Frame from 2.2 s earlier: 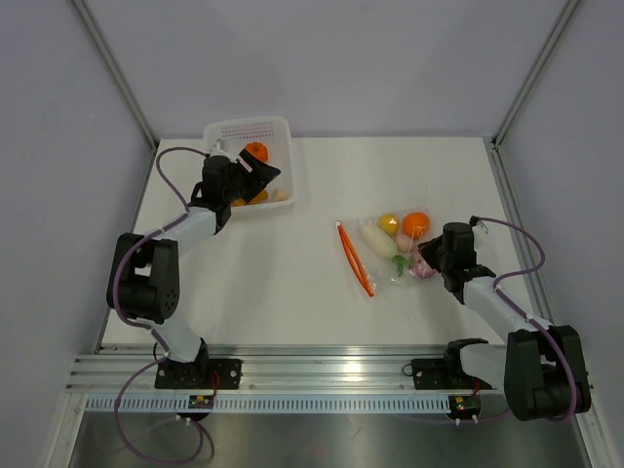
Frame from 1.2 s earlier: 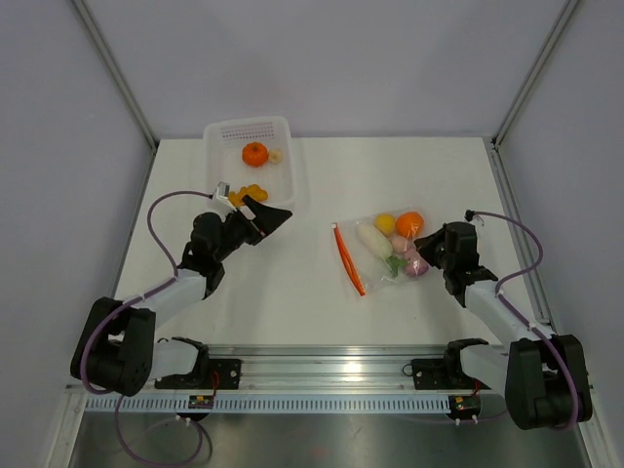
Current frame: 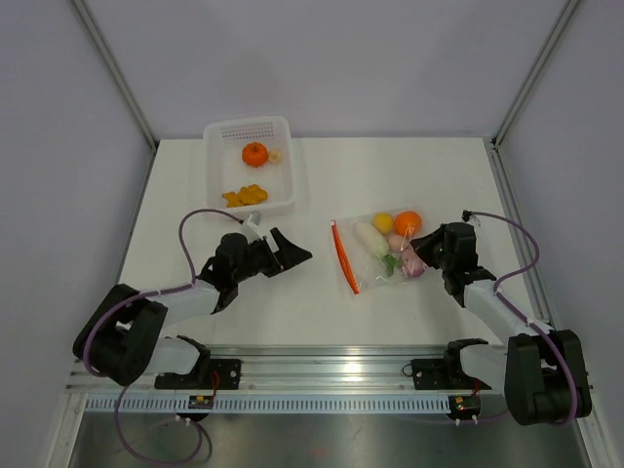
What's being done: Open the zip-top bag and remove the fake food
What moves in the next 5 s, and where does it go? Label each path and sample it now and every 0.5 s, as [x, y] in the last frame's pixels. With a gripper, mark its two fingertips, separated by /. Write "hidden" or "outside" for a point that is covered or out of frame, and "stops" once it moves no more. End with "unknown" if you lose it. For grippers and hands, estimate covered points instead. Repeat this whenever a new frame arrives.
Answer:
clear zip-top bag with orange zipper: [377, 250] [376, 249] [376, 248] [375, 248] [374, 245] [373, 245] [371, 244] stops
white radish with green leaves: [374, 244] [372, 242] [370, 241] [370, 241] [367, 240] [365, 240] [363, 243] stops
yellow lemon: [382, 222] [380, 221] [379, 221] [378, 220] [378, 220] [376, 221] [372, 221] [369, 221] stops
orange fruit: [408, 223] [406, 223] [404, 222] [403, 222] [403, 223] [400, 224] [397, 225] [393, 225] stops
pinkish egg: [396, 242] [393, 241] [391, 241] [389, 241] [388, 240] [386, 241] [383, 241] [380, 241] hidden hidden [378, 239]
purple onion: [412, 262] [409, 261] [406, 261] [405, 260] [402, 261] [400, 261] [396, 261] [391, 261] stops
robot's left gripper: [294, 260]/[310, 252] [315, 256]/[323, 253] [325, 256]/[331, 254] [332, 253]/[337, 251] [342, 248]/[348, 246] [344, 255]/[351, 250] [347, 253]/[356, 246] [352, 243]/[363, 236] [352, 246]/[365, 239] [351, 242]/[364, 235] [353, 246]/[368, 240]
robot's right gripper: [413, 242]/[413, 242] [410, 241]/[410, 241] [409, 240]/[409, 240] [407, 239]/[407, 239] [405, 240]/[405, 240] [402, 240]/[402, 240] [397, 242]/[397, 242] [381, 242]/[381, 242] [370, 240]/[370, 240] [366, 232]/[366, 232] [382, 237]/[382, 237]

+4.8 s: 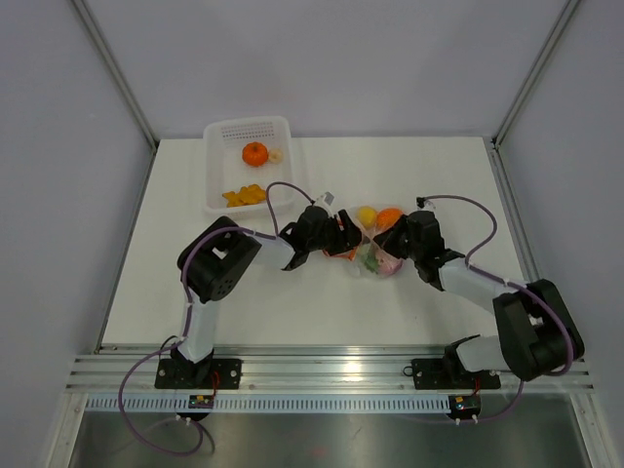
clear zip-top bag with orange zipper: [367, 241] [369, 244] [374, 246] [378, 248] [378, 246] [380, 243] [380, 242] [376, 243] stops
white radish with green leaves: [360, 244] [361, 244] [364, 242] [367, 240] [368, 238] [372, 232] [373, 233] [368, 239] [365, 240] stops
yellow lemon: [367, 216] [369, 219] [374, 222] [378, 224] [381, 223] [386, 220] [386, 221] [378, 221] [376, 222] [376, 222] hidden
orange fruit: [390, 220] [393, 224] [398, 226] [403, 228] [404, 230] [408, 229] [409, 230] [402, 227] [401, 231] hidden hidden
pinkish egg: [377, 239] [380, 240] [383, 242] [387, 244] [388, 244] [392, 241] [392, 241] [387, 241] [386, 241] hidden hidden
purple onion: [388, 261] [388, 262] [393, 265] [399, 267] [395, 264] [392, 263] [394, 261] [395, 258] [399, 262] stops
robot's left gripper: [354, 245]/[368, 239] [353, 246]/[367, 240] [351, 248]/[364, 241] [347, 248]/[361, 241] [349, 242]/[363, 234] [347, 236]/[364, 228] [348, 236]/[365, 227] [342, 235]/[359, 228] [344, 234]/[360, 226] [335, 235]/[351, 227] [334, 236]/[350, 229]
robot's right gripper: [376, 238]/[376, 238] [390, 239]/[390, 239] [400, 242]/[400, 242] [412, 245]/[412, 245] [409, 241]/[409, 241] [405, 242]/[405, 242] [397, 244]/[397, 244] [401, 229]/[401, 230] [392, 217]/[412, 227] [369, 229]/[395, 236] [371, 235]/[393, 239]

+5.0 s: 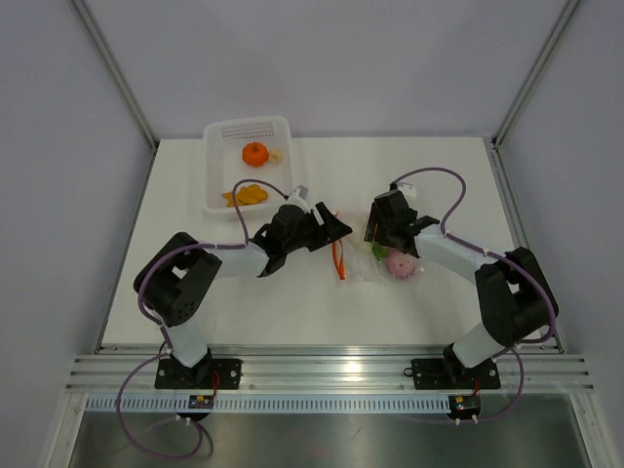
clear zip-top bag with orange zipper: [377, 247] [377, 247] [376, 247] [375, 247] [374, 248] [373, 248] [370, 249] stops
white radish with green leaves: [362, 238] [360, 236] [359, 235] [357, 235] [356, 236] [355, 237] [353, 240] [349, 243] [344, 244] stops
yellow lemon: hidden [375, 221] [375, 221] [374, 221] [373, 222] [372, 222] [368, 224] [363, 225] [358, 226] [354, 227] [362, 227]
pinkish egg: hidden [387, 245] [386, 245] [385, 245] [384, 245] [383, 245] [380, 245] hidden hidden hidden [372, 250]
purple onion: [401, 263] [401, 264] [399, 264] [397, 263] [396, 263] [395, 263] [394, 263] [390, 264] [385, 265] [380, 266] [387, 266]
robot's left gripper: [334, 236]/[350, 229] [327, 235]/[343, 227] [317, 256]/[329, 251] [330, 242]/[336, 239] [331, 250]/[332, 250] [338, 246]/[338, 246] [346, 256]/[348, 255] [342, 251]/[352, 246] [337, 251]/[351, 245] [338, 249]/[353, 243] [343, 249]/[357, 244]
robot's right gripper: [371, 235]/[393, 239] [379, 237]/[379, 237] [378, 232]/[378, 232] [376, 232]/[376, 232] [376, 233]/[376, 233] [375, 234]/[375, 234] [372, 235]/[372, 235] [369, 237]/[369, 237] [360, 244]/[360, 244] [351, 246]/[351, 246] [362, 241]/[362, 241]

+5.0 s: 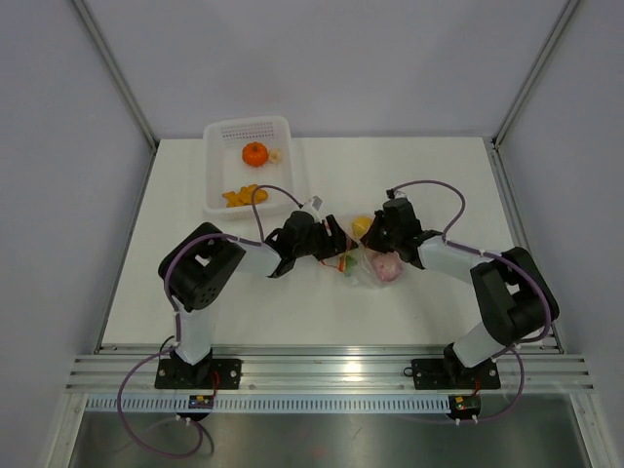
clear zip-top bag with orange zipper: [366, 250] [383, 248] [393, 245] [393, 248] [391, 249] [389, 250] [378, 251] [364, 251] [360, 252] [358, 253] [368, 255]
white radish with green leaves: [342, 246] [344, 243] [338, 234] [315, 211] [270, 172] [252, 171] [256, 175] [265, 176] stops
yellow lemon: [362, 227] [383, 223] [399, 225] [400, 226] [397, 226] [395, 226] [383, 227] [367, 229] [361, 228] stops
pinkish egg: [372, 250] [398, 249] hidden hidden hidden hidden hidden [376, 251] [363, 256] [355, 260] [355, 266]
purple onion: [387, 266] [408, 263] [413, 267] [413, 269] [411, 269] [410, 269] [400, 269] [387, 269] [382, 269] [381, 270] [395, 270]
robot's left gripper: [344, 249]/[357, 244] [346, 254]/[360, 249] [336, 239]/[349, 234] [310, 219]/[324, 213] [265, 175]/[278, 164] [245, 179]/[258, 166] [240, 191]/[261, 171] [277, 232]/[299, 219] [284, 239]/[305, 228] stops
robot's right gripper: [363, 241]/[363, 241] [391, 234]/[391, 234] [403, 235]/[403, 235] [401, 238]/[401, 238] [398, 238]/[398, 238] [394, 239]/[394, 239] [393, 237]/[393, 237] [370, 237]/[370, 237] [363, 229]/[382, 234] [380, 239]/[402, 246] [399, 248]/[399, 249]

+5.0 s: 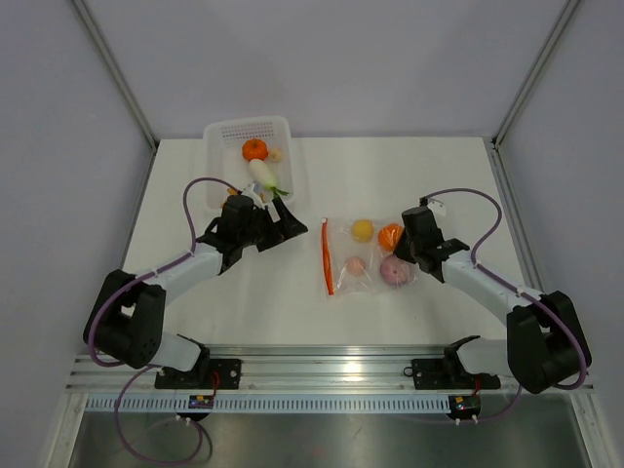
clear zip-top bag with orange zipper: [368, 255] [368, 255] [369, 255] [367, 255] [366, 255] [366, 255] [367, 258] [371, 259] [374, 260] [378, 260] [381, 260]
yellow lemon: [362, 230] [362, 230] [361, 230] [360, 230] [359, 231] [357, 233] [355, 240] [354, 243] [354, 245] [359, 248] [362, 249]
pinkish egg: [355, 265] [353, 274] [351, 273] [351, 273] [351, 274] [353, 276] [359, 282] [363, 286] [368, 288] [370, 288] hidden
robot's left gripper: [285, 238]/[306, 228] [297, 250]/[308, 245] [312, 264]/[313, 263] [322, 262]/[322, 262] [333, 264]/[334, 263] [339, 259]/[341, 257] [337, 269]/[348, 265] [348, 281]/[360, 279] [355, 285]/[369, 284] [365, 287]/[382, 288] [372, 282]/[391, 285]
robot's right gripper: [398, 248]/[399, 249] [396, 248]/[396, 248] [395, 246]/[395, 246] [394, 247]/[394, 247] [393, 247]/[393, 247] [392, 247]/[392, 247] [392, 248]/[392, 248] [390, 251]/[390, 251] [389, 252]/[389, 252] [388, 253]/[388, 253] [383, 253]/[383, 253]

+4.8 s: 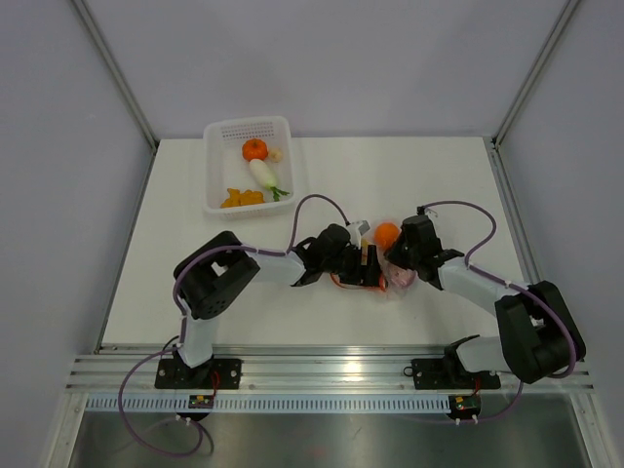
pinkish egg: hidden hidden hidden hidden hidden [345, 273] [332, 265] [336, 268] [339, 271] stops
robot's left gripper: [369, 283]/[387, 285] [378, 284]/[391, 286] [379, 283]/[396, 288] [381, 286]/[393, 289] [374, 284]/[386, 287] [335, 265]/[347, 263] [328, 259]/[337, 255] [329, 255]/[334, 253] [316, 259]/[333, 254] [324, 271]/[345, 269] [325, 270]/[346, 266]
robot's right gripper: [386, 254]/[386, 254] [382, 254]/[382, 254] [384, 254]/[384, 254] [388, 252]/[388, 252] [401, 247]/[401, 247] stops

